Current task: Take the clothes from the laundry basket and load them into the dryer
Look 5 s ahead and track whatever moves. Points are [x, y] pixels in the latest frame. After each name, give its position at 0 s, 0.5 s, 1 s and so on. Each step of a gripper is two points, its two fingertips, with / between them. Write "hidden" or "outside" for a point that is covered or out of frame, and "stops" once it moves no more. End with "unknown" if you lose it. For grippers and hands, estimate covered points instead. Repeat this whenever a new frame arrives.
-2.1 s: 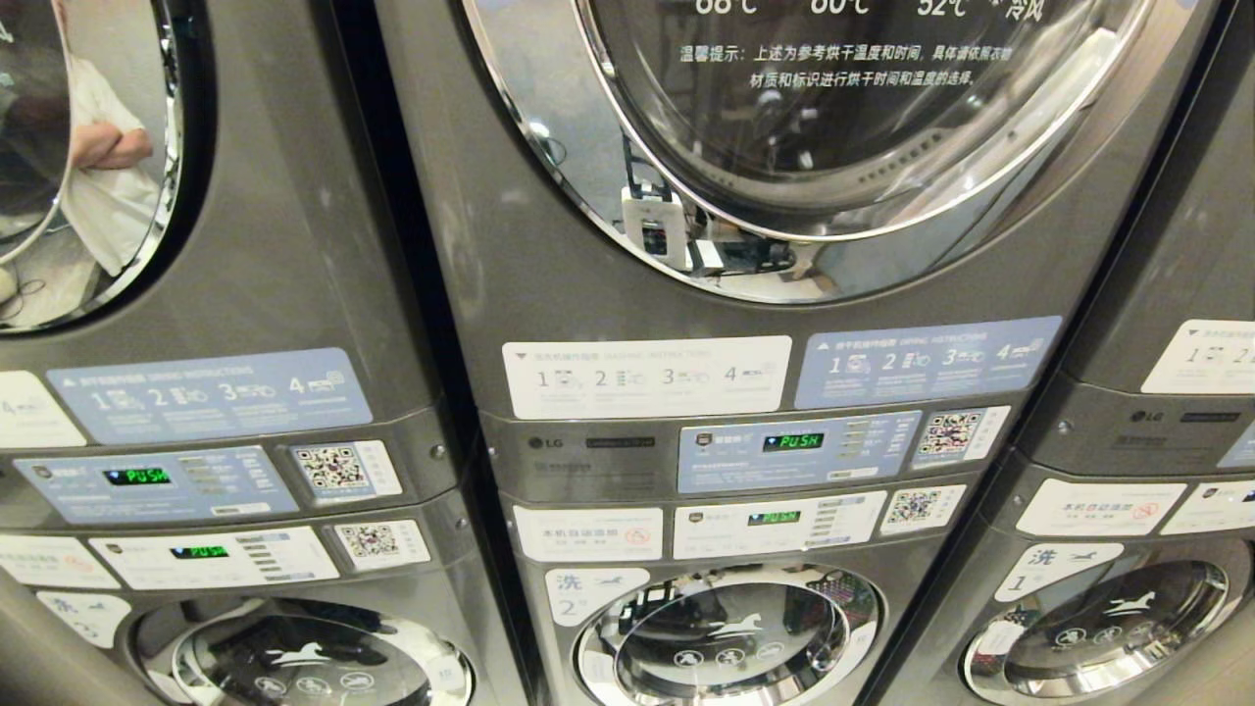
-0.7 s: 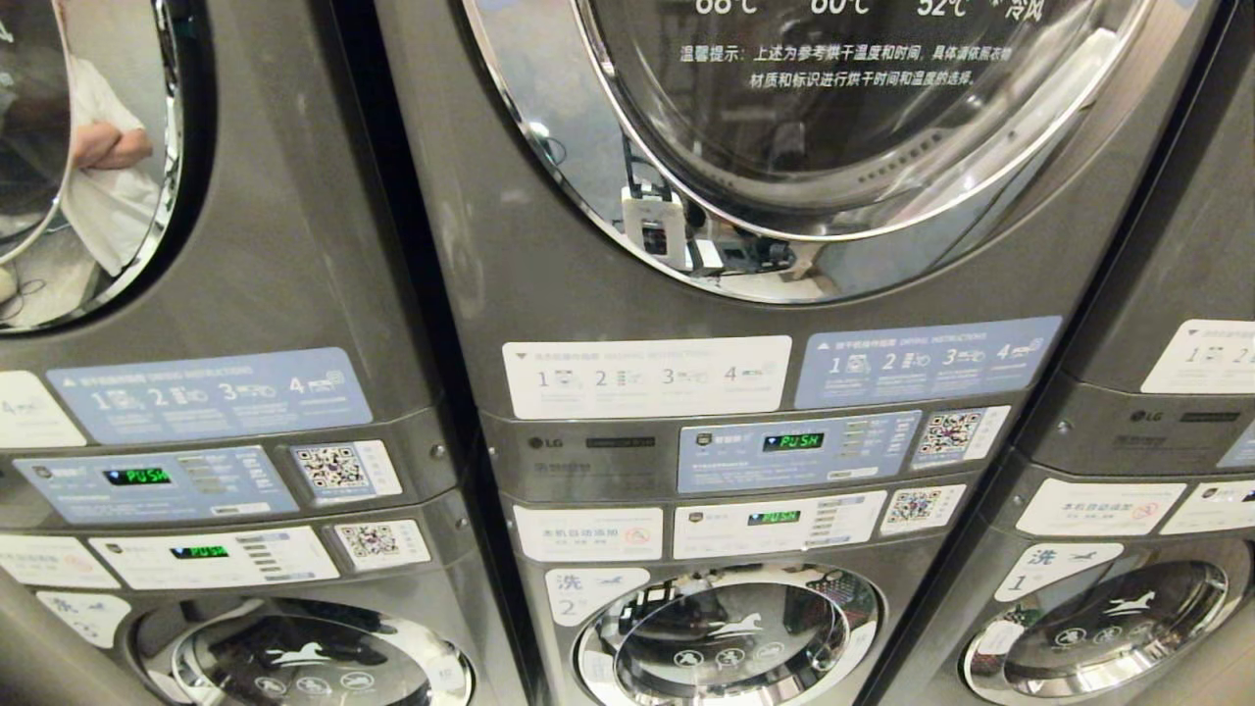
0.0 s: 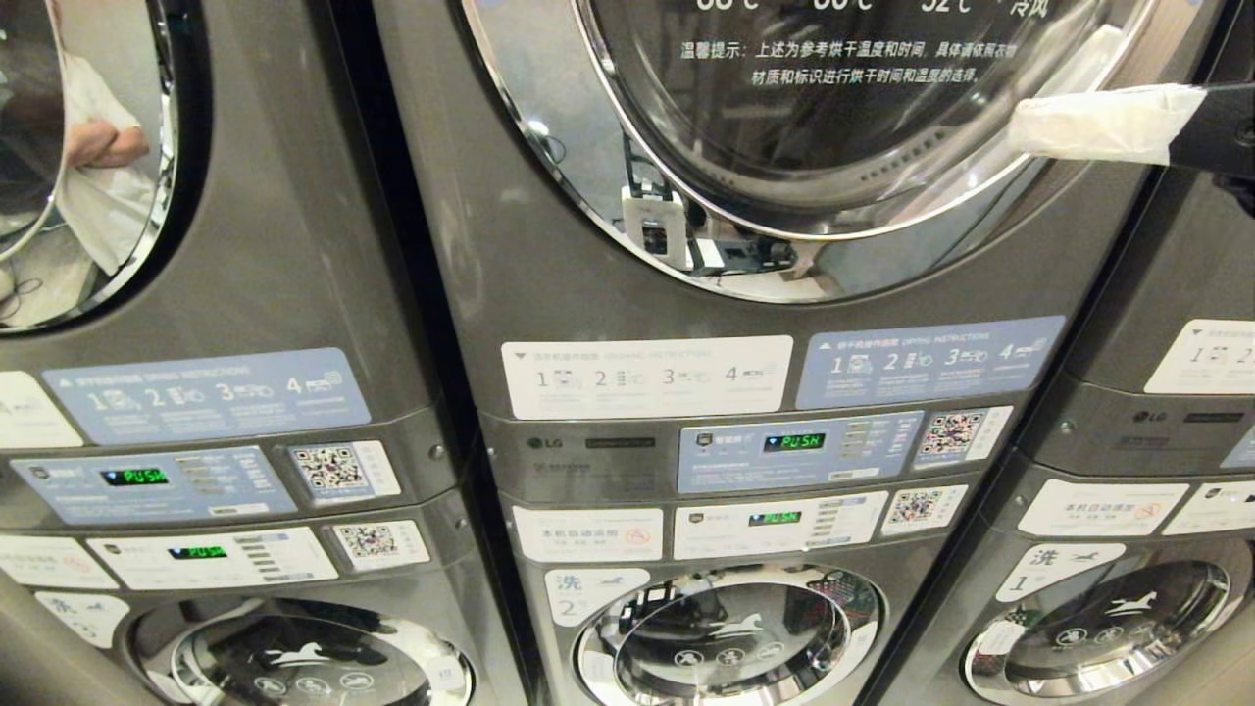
round chrome dryer door: [808, 108] [808, 108] [808, 108] [808, 108] [808, 108] [808, 108] [808, 108] [810, 111] [817, 120] [827, 133] [858, 147]
right gripper: [1012, 129]/[1024, 116] [798, 140]/[836, 86] [625, 42]/[675, 25] [520, 49]/[610, 2] [498, 73]/[601, 18] [488, 87]/[594, 32] [484, 100]/[591, 45] [459, 81]/[552, 28] [488, 67]/[556, 26] [582, 78]/[634, 53] [779, 78]/[809, 15]

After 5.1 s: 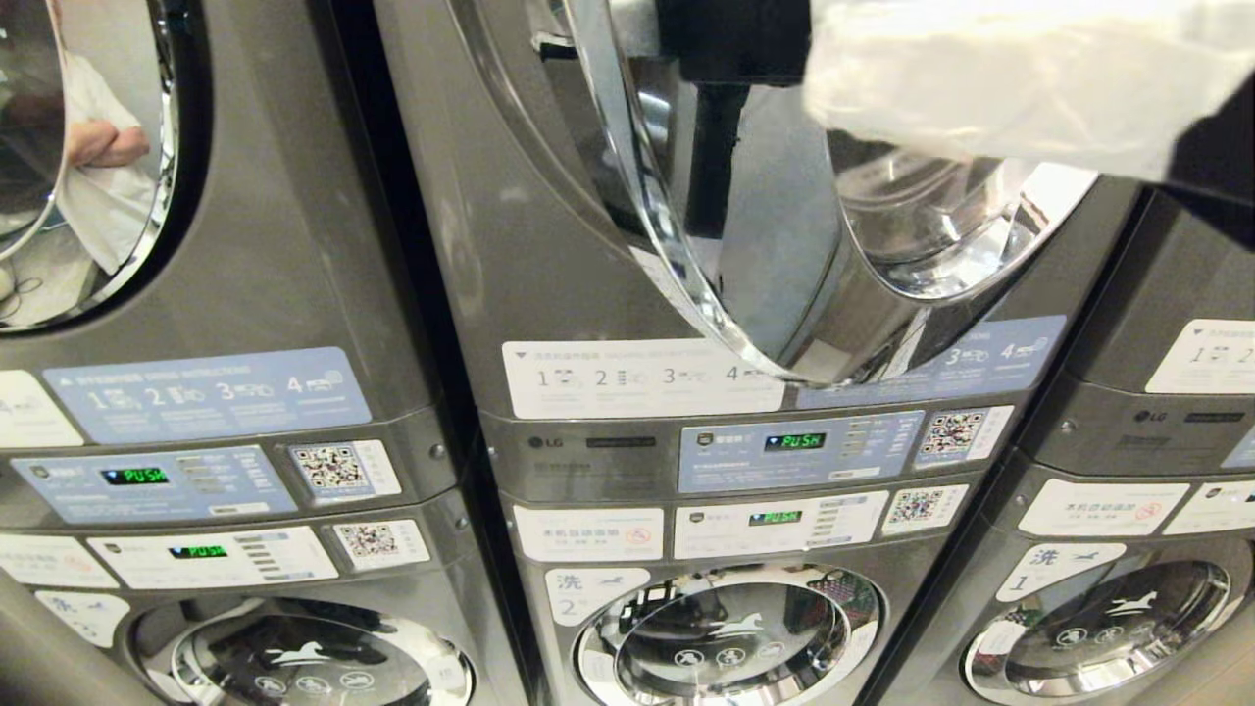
round chrome dryer door: [863, 149] [955, 175] [1141, 228] [1171, 247] [1188, 255] stops

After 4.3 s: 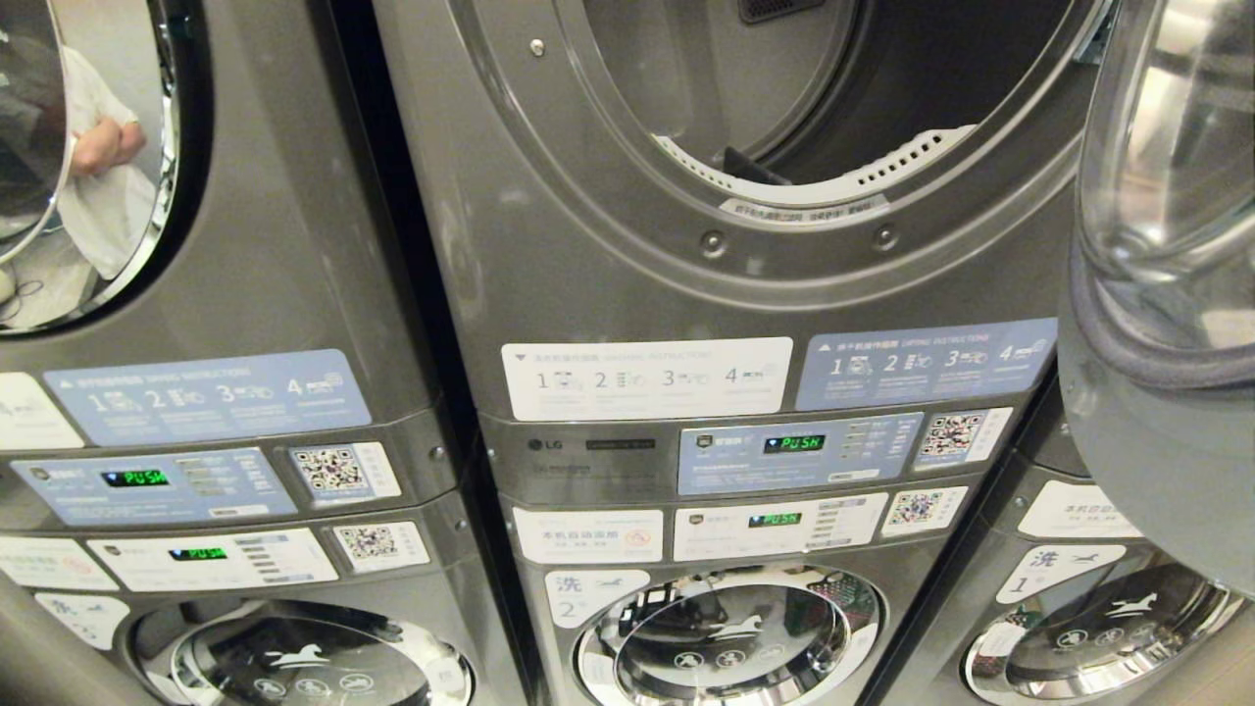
round chrome dryer door: [1188, 255] [1188, 255] [1188, 255] [1188, 255] [1188, 255] [1188, 255] [1173, 235] [1143, 199] [1096, 163] [937, 139] [825, 120]

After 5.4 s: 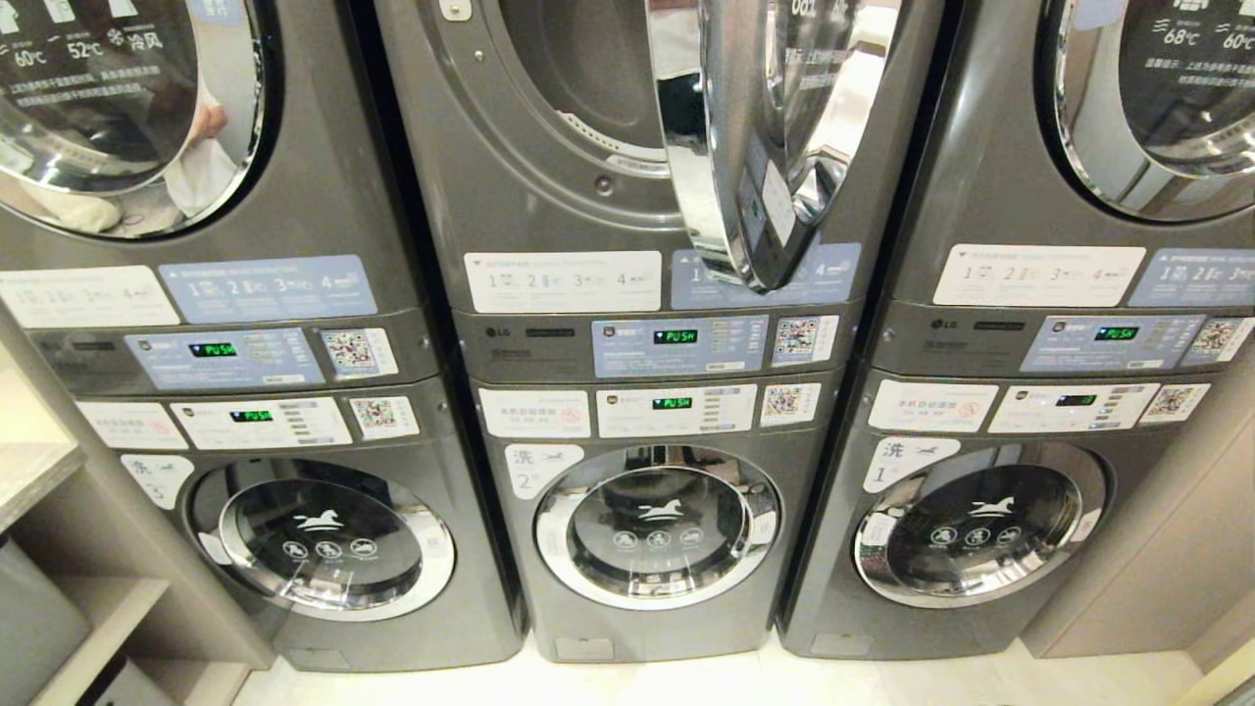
round chrome dryer door: [769, 108] [769, 108] [769, 108] [704, 108] [555, 108] [411, 108] [324, 108] [304, 108] stops

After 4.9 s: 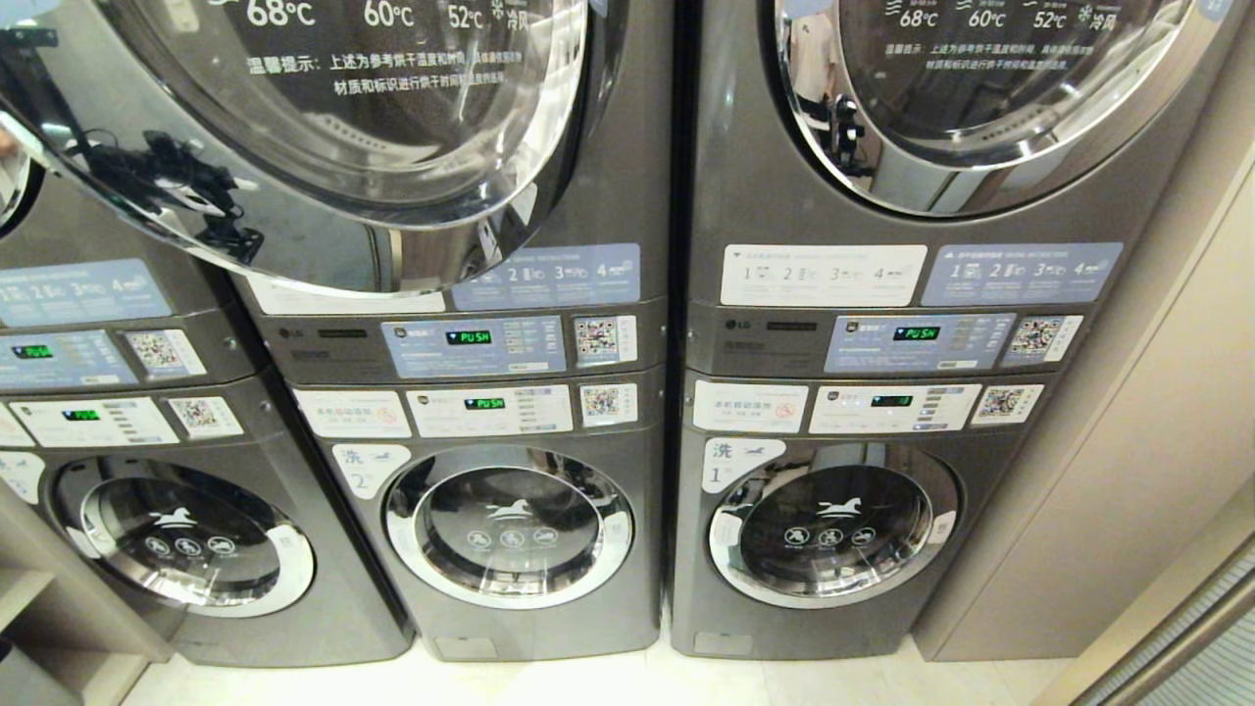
round chrome dryer door: [304, 108] [304, 108] [350, 114] [468, 121] [709, 123] [840, 108] [875, 98] [884, 93] stops
left gripper: outside [71, 163]/[59, 151] [153, 185]/[141, 172] [267, 207]/[255, 193] [411, 216]/[400, 203] [422, 301]/[413, 290] [260, 518]/[246, 506] [133, 639]/[114, 626] outside outside outside

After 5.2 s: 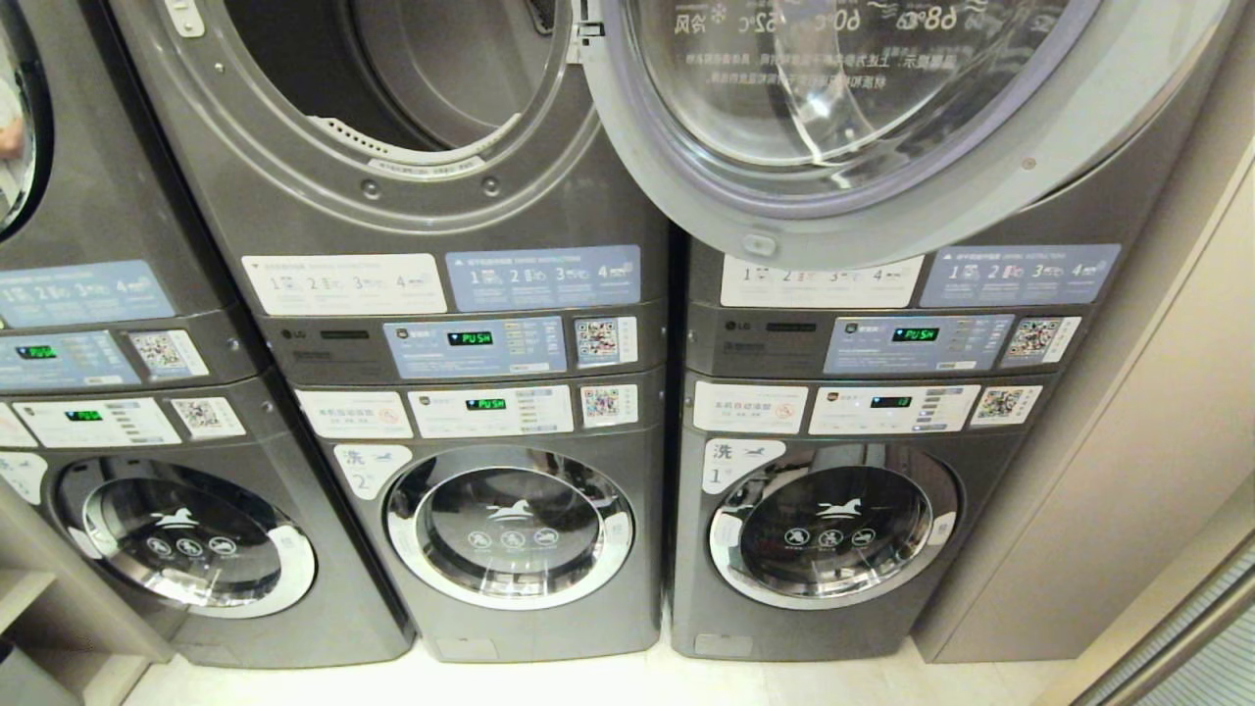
round chrome dryer door: [888, 90] [888, 90] [888, 90] [888, 89] [888, 86] [888, 82] [887, 77] [886, 71] [885, 65] [883, 55] [877, 44]

